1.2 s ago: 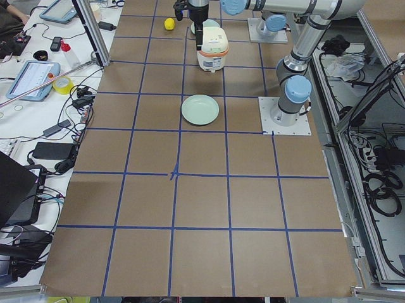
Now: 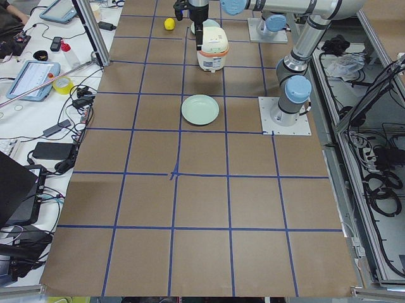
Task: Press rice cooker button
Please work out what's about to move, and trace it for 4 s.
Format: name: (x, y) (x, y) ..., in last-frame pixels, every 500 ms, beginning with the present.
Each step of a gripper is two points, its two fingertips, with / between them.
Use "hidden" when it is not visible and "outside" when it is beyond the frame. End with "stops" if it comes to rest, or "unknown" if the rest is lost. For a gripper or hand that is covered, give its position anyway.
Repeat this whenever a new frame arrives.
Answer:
white rice cooker lid: (213, 38) (213, 38) (213, 38) (213, 38) (213, 38) (214, 36) (214, 34) (215, 32) (216, 30)
right black gripper: (199, 18)/(199, 17) (200, 19)/(200, 18) (201, 21)/(201, 20) (204, 25)/(204, 24) (206, 29)/(206, 28) (205, 28)/(205, 27) (204, 27)/(204, 26) (202, 25)/(202, 23) (200, 21)/(200, 20)

